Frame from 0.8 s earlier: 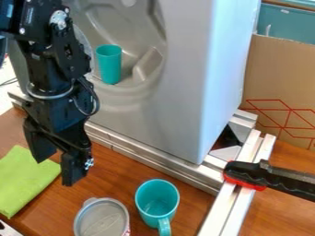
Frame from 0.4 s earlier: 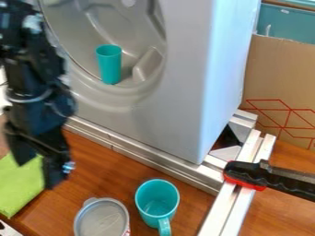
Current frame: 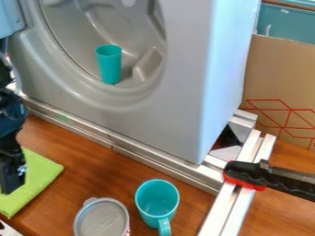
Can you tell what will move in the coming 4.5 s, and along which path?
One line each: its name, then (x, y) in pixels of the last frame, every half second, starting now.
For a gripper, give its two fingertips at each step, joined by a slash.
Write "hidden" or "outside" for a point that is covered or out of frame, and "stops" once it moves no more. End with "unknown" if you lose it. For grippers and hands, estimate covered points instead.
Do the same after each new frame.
green folded cloth: (19, 179) (19, 179) (19, 179) (19, 179) (19, 178) (21, 174) (28, 165) (43, 150) (47, 147) (48, 148)
black robot gripper: (0, 169)/(7, 192) outside outside outside (0, 173)/(7, 190) (0, 173)/(17, 187) (7, 168)/(30, 179) (25, 153)/(46, 163) (23, 139)/(46, 150) (19, 129)/(43, 140)

